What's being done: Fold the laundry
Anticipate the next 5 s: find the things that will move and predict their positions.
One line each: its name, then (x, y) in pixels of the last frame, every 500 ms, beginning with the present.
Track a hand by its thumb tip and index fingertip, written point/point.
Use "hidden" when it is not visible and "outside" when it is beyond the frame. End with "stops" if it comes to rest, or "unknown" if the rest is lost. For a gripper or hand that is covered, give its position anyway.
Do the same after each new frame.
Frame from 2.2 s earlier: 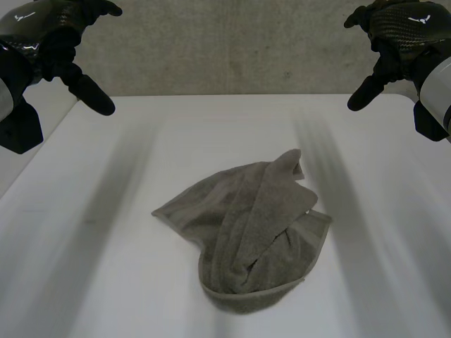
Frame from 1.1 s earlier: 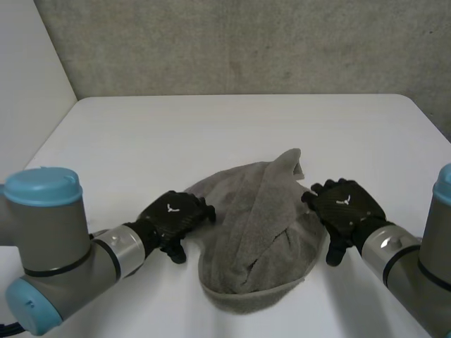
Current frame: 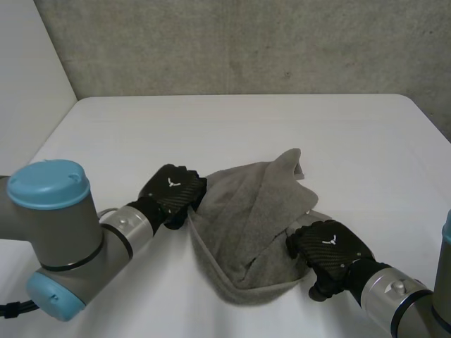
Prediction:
gray towel: (254, 225) (240, 202) (225, 180) (202, 116) (204, 49) (198, 126) (184, 175) (166, 183) (174, 179) (233, 229) (210, 77)
left robot hand: (185, 213)/(197, 207) (163, 167)/(175, 159) (141, 120)/(154, 111) outside outside outside (132, 174)/(143, 165) (129, 110)/(143, 101) (110, 113)/(123, 104) (133, 206)/(143, 196) (101, 54)/(112, 46)
right robot hand: (313, 294)/(291, 255) (316, 240)/(301, 213) (319, 187)/(310, 171) outside outside outside (296, 240)/(269, 183) (259, 206)/(243, 163) (303, 133)/(295, 115) (313, 182)/(304, 170) (327, 60)/(320, 45)

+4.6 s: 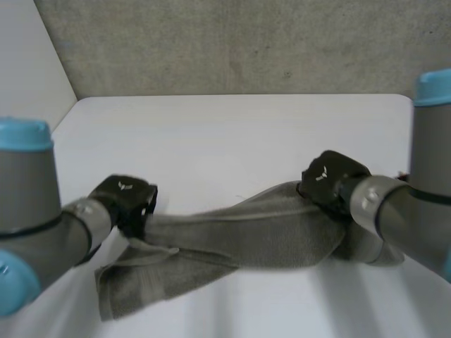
gray towel: (247, 243) (201, 35) (216, 120) (228, 189) (228, 191) stops
left robot hand: (140, 229)/(149, 218) (92, 11)/(102, 4) (113, 128)/(123, 119) (129, 225)/(138, 213) (129, 232)/(138, 221) stops
right robot hand: (310, 201)/(300, 190) (331, 25)/(326, 8) (337, 134)/(319, 102) (347, 215)/(316, 171) (328, 216)/(287, 184) (322, 220)/(289, 196) (325, 223)/(297, 201) (337, 224)/(312, 203) (349, 229)/(324, 201) (347, 240)/(318, 206) (333, 245)/(303, 216)

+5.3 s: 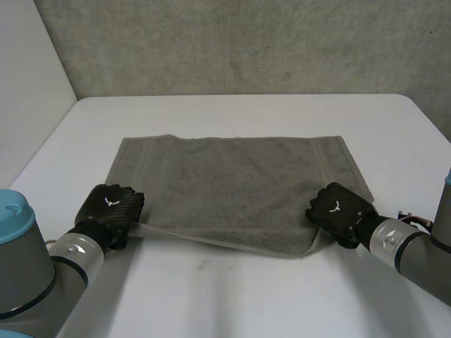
gray towel: (230, 193) (231, 191) (243, 161) (239, 136) (234, 112) (229, 183) (233, 190) (242, 203) (247, 213) (243, 200) (243, 202)
left robot hand: (128, 231)/(137, 221) (128, 231)/(137, 221) (106, 161)/(116, 149) (112, 154)/(121, 144) (117, 148)/(126, 139) (133, 221)/(142, 209) (128, 235)/(138, 222) (112, 248)/(122, 234) (106, 228)/(117, 215) (123, 177)/(135, 153) (118, 200)/(139, 143)
right robot hand: (331, 236)/(309, 218) (340, 230)/(321, 216) (400, 141)/(385, 125) (385, 136)/(372, 119) (369, 130)/(358, 114) (348, 200)/(337, 182) (366, 222)/(353, 205) (396, 230)/(383, 214) (396, 214)/(384, 198) (372, 186)/(358, 161) (388, 218)/(367, 172)

